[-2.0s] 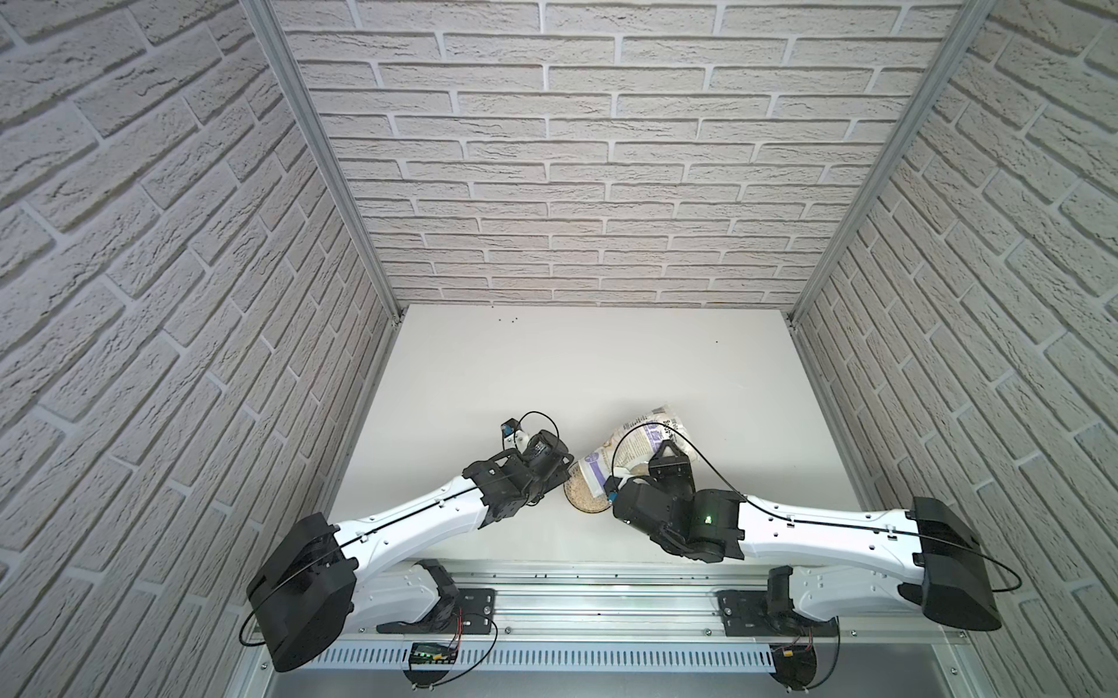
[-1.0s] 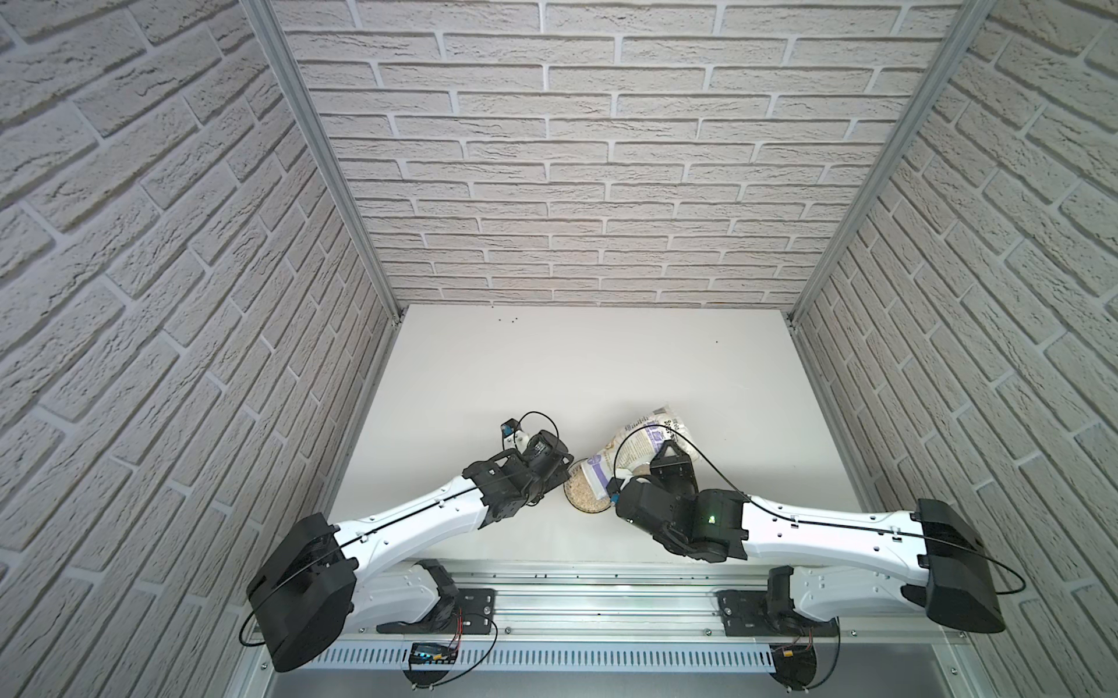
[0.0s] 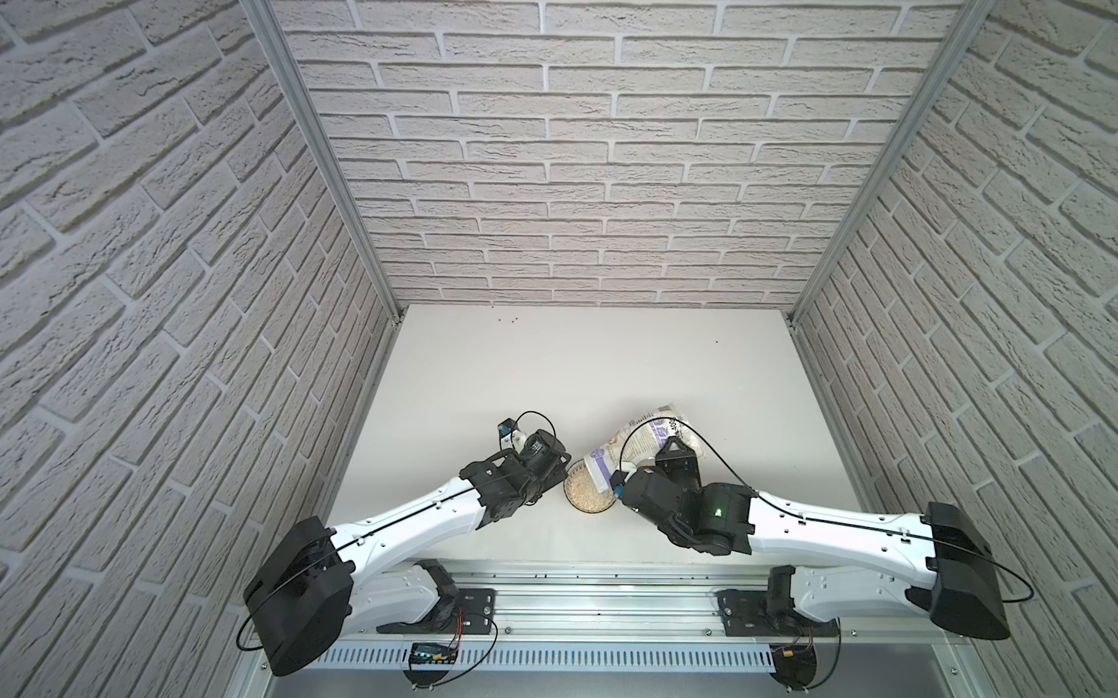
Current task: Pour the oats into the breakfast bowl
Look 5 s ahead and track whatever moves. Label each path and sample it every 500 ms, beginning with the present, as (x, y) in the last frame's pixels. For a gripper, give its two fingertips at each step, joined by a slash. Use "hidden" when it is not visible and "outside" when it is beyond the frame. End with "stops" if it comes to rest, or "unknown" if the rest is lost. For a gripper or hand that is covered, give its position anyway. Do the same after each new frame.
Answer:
white and purple oats bag: (643, 448) (645, 452) (643, 456) (650, 461) (646, 462) (645, 451) (644, 435) (638, 422) stops
robot's left gripper: (543, 472)/(563, 458) (543, 472)/(562, 458) (542, 472)/(562, 458) (538, 471)/(558, 457) (525, 464)/(545, 449) (519, 451)/(539, 436) (518, 449)/(538, 434) (524, 447)/(543, 432) (527, 450)/(546, 436) (519, 449)/(546, 431) (511, 445)/(547, 423)
robot's right gripper: (673, 449)/(671, 439) (676, 451)/(673, 441) (673, 458)/(673, 447) (681, 468)/(683, 457) (680, 475)/(685, 464) (677, 476)/(685, 467) (661, 462)/(671, 459) (639, 447)/(649, 444) (640, 439)/(670, 434) (649, 429)/(690, 415) (633, 417)/(671, 402)

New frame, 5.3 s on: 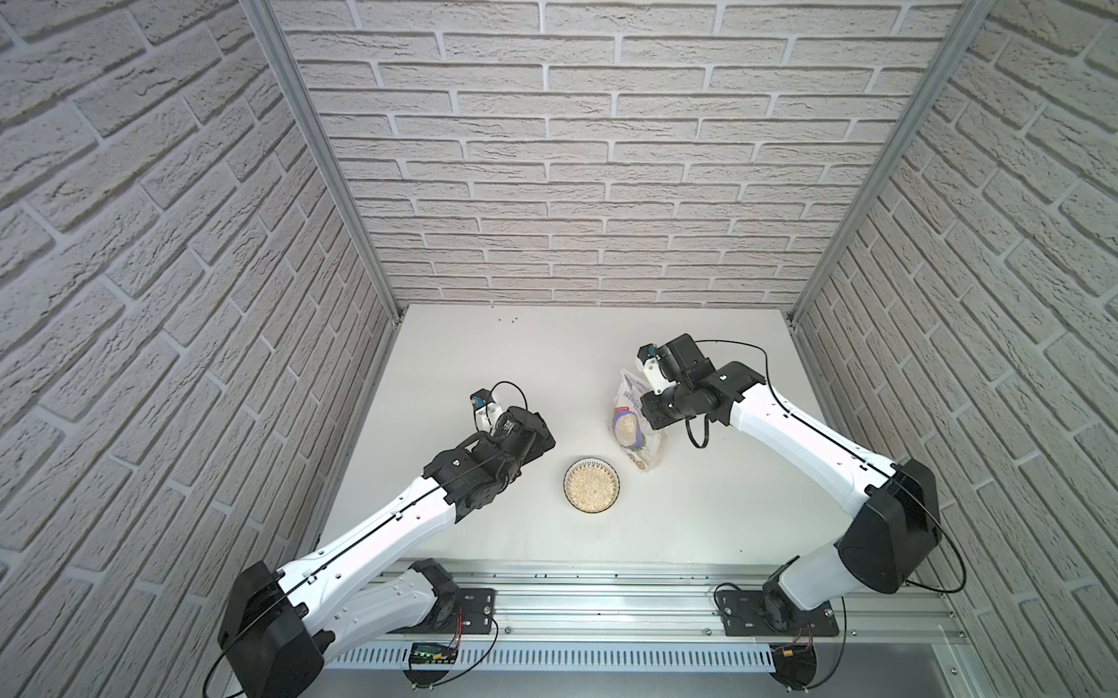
white and purple oats bag: (639, 422) (652, 437) (657, 440) (658, 442) (661, 448) (666, 453) (668, 458) (666, 459) (666, 458) stops
robot's left gripper: (510, 444)/(546, 423) (514, 445)/(551, 424) (515, 446)/(552, 425) (517, 446)/(553, 426) (516, 446)/(552, 426) (517, 446)/(553, 426) (518, 446)/(553, 427) (518, 445)/(553, 426) (519, 444)/(555, 425) (520, 442)/(558, 424) (511, 394)/(556, 388)
robot's right gripper: (643, 413)/(653, 409) (661, 425)/(666, 424) (667, 429)/(684, 425) (670, 437)/(674, 436) (664, 437)/(682, 432) (671, 431)/(676, 429) (669, 416)/(670, 416) (659, 408)/(672, 405) (656, 401)/(667, 398) (655, 391)/(657, 390) (671, 374)/(716, 373)

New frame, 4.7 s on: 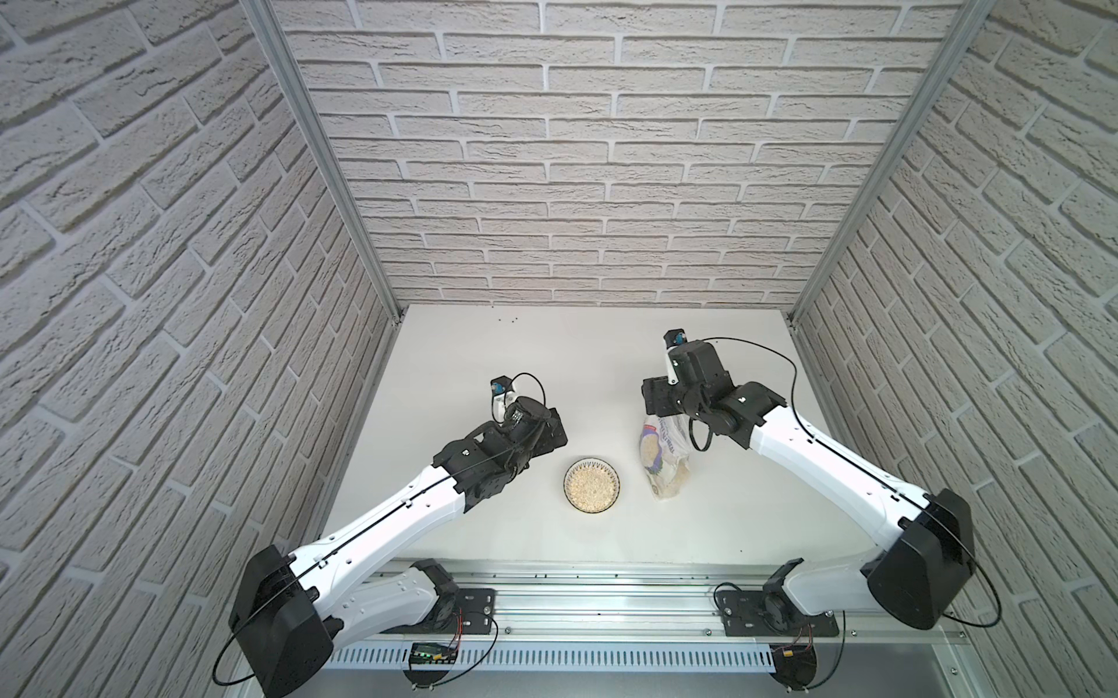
robot's left gripper: (521, 432)/(561, 417) (490, 374)/(538, 369) (479, 372)/(524, 363) (478, 396)/(521, 383) (479, 410)/(520, 395) (486, 412)/(526, 397) (495, 411)/(533, 396) (498, 409)/(536, 394) stops
robot's right gripper: (644, 389)/(677, 384) (691, 368)/(739, 367) (667, 390)/(709, 380) (675, 442)/(704, 437) (675, 442)/(677, 441) (669, 431)/(670, 431) (670, 421)/(689, 418) (672, 413)/(681, 412) (667, 404)/(668, 403) (656, 399)/(670, 395) (658, 397)/(659, 397)

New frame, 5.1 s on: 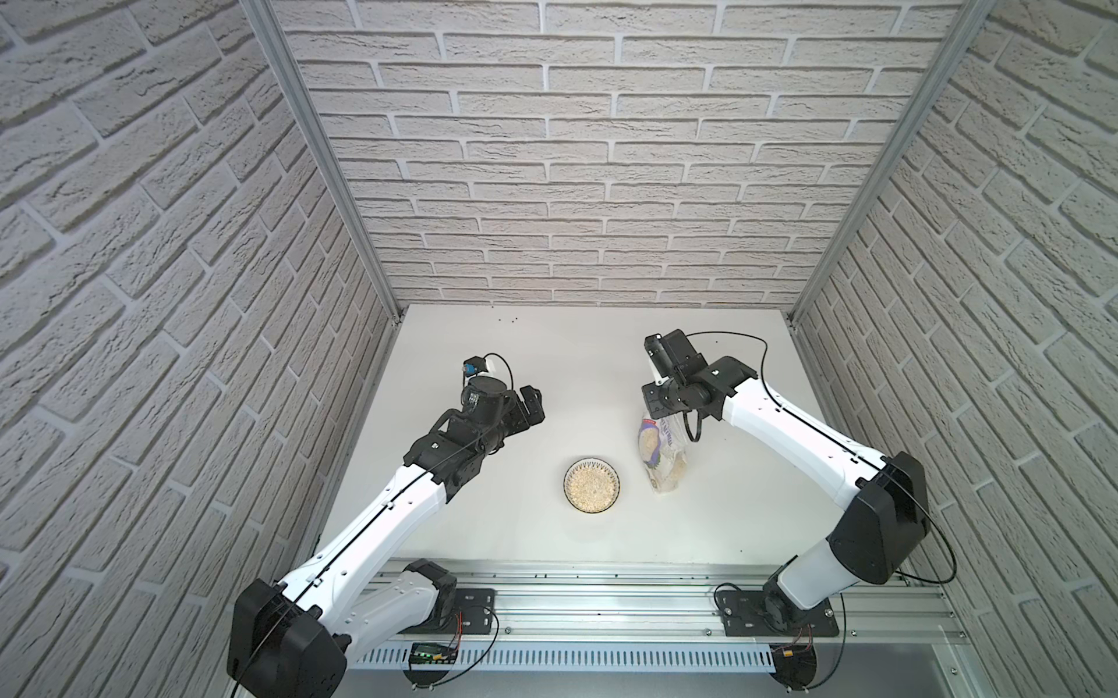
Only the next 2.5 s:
robot's left gripper: (503, 408)/(541, 393) (493, 402)/(533, 390) (439, 375)/(485, 364) (410, 402)/(452, 389) (417, 411)/(457, 401) (420, 410)/(459, 401)
robot's right gripper: (658, 397)/(659, 396) (656, 384)/(702, 378) (720, 367)/(770, 376) (728, 411)/(772, 418) (721, 407)/(763, 411) (717, 408)/(758, 411)

